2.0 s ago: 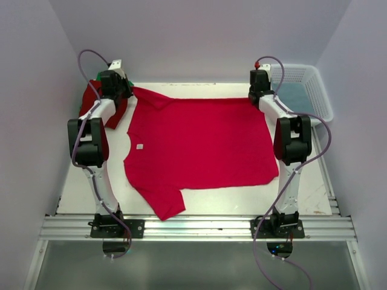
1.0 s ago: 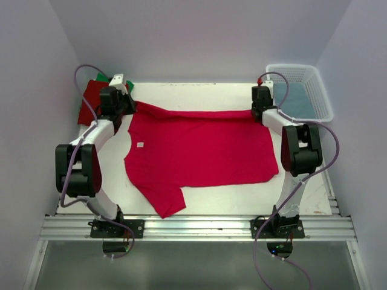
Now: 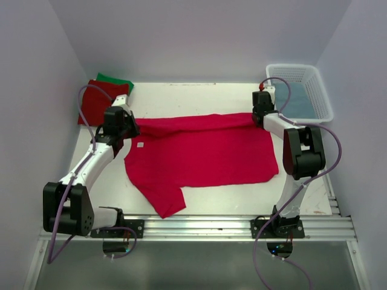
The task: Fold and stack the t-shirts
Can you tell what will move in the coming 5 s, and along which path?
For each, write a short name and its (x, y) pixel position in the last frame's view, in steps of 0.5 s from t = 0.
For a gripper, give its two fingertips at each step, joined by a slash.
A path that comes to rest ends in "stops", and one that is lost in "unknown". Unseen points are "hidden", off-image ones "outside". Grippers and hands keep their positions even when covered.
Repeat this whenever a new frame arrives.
robot's left gripper: (138, 128)/(138, 128) (134, 132)/(134, 132) (132, 135)/(132, 135) (133, 142)/(133, 142) (134, 147)/(134, 147) (119, 132)/(137, 124) (167, 146)/(167, 146) (170, 141)/(170, 141) (167, 143)/(167, 143) (166, 148)/(166, 148) (165, 149)/(165, 149)
robot's right gripper: (269, 118)/(269, 118) (270, 122)/(270, 122) (269, 126)/(269, 126) (268, 128)/(268, 128) (267, 127)/(267, 127) (254, 113)/(274, 115) (236, 124)/(236, 124) (239, 129)/(239, 129) (240, 130)/(240, 130) (233, 131)/(233, 131) (200, 110)/(200, 110)

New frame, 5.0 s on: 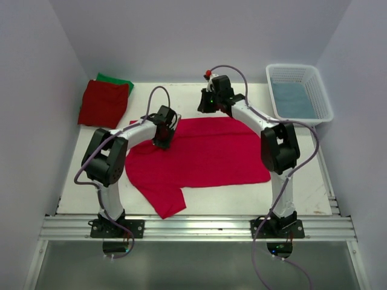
robot's left gripper: (165, 149)/(165, 149) (165, 149)/(165, 149) (162, 143)/(162, 143) (160, 132)/(160, 132) (163, 134)/(163, 134) (163, 153)/(163, 153) (162, 146)/(162, 146) (162, 139)/(162, 139) (163, 136)/(163, 136) (161, 125)/(161, 125) (163, 119)/(163, 119)
robot's right gripper: (199, 110)/(199, 110) (199, 128)/(199, 128) (200, 129)/(200, 129) (201, 132)/(201, 132) (203, 133)/(203, 133) stops

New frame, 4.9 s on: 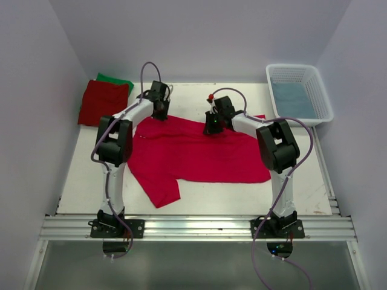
robot's left gripper: (163, 119)/(163, 119) (165, 128)/(165, 128) (169, 136)/(169, 136) (168, 122)/(168, 122) (168, 113)/(168, 113) (168, 113)/(168, 113) (167, 95)/(169, 95) (153, 117)/(168, 117) (157, 131)/(172, 129) (160, 131)/(174, 130) (161, 126)/(175, 125)

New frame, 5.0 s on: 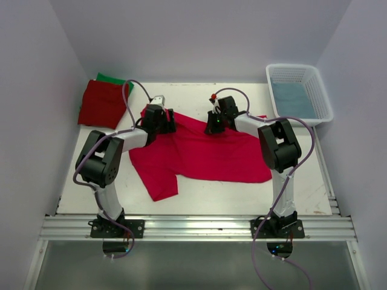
robot's left gripper: (161, 126)/(175, 125) (161, 121)/(174, 120) (164, 120)/(172, 119) (168, 119)/(169, 119) (167, 116)/(167, 116) (173, 132)/(173, 132) (167, 143)/(174, 141) (157, 121)/(167, 119) (160, 114)/(160, 114) (150, 120)/(150, 120) (137, 124)/(137, 124)
robot's right gripper: (206, 133)/(206, 133) (206, 133)/(206, 133) (206, 133)/(206, 133) (206, 133)/(206, 133) (206, 133)/(206, 133) (206, 133)/(206, 133) (206, 133)/(206, 133) (206, 133)/(206, 133) (208, 135)/(208, 135) (210, 133)/(210, 133) (223, 116)/(223, 116)

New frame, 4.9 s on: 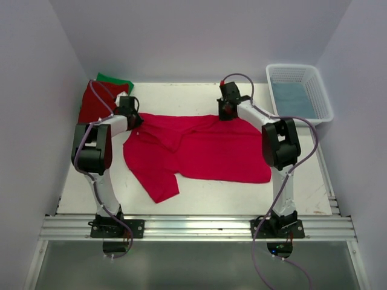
robot's left gripper: (138, 123)/(138, 123) (133, 125)/(133, 125) (134, 130)/(142, 124) (141, 131)/(148, 125) (141, 132)/(147, 126) (144, 134)/(148, 131) (148, 134)/(148, 134) (146, 143)/(146, 143) (133, 161)/(147, 150) (148, 123)/(148, 123) (149, 129)/(149, 129)
robot's right gripper: (222, 119)/(222, 119) (220, 117)/(220, 117) (214, 126)/(219, 125) (224, 136)/(227, 135) (226, 136)/(227, 136) (228, 137)/(228, 137) (228, 138)/(228, 138) (229, 138)/(229, 138) (224, 139)/(236, 137) (237, 134)/(237, 134) (241, 124)/(241, 124)

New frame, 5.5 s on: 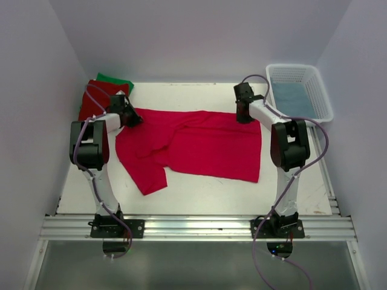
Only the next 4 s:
robot's left gripper: (142, 121)/(142, 121) (140, 119)/(140, 119) (138, 120)/(138, 120) (136, 121)/(136, 121) (134, 121)/(134, 121) (117, 101)/(126, 96) (136, 174)/(145, 171) (150, 179)/(156, 179) (156, 173)/(162, 173)
robot's right gripper: (244, 123)/(244, 123) (242, 124)/(242, 124) (248, 129)/(248, 129) (251, 119)/(251, 119) (254, 115)/(254, 115) (245, 92)/(266, 94) (246, 142)/(268, 143) (246, 152)/(267, 154) (246, 152)/(267, 154)

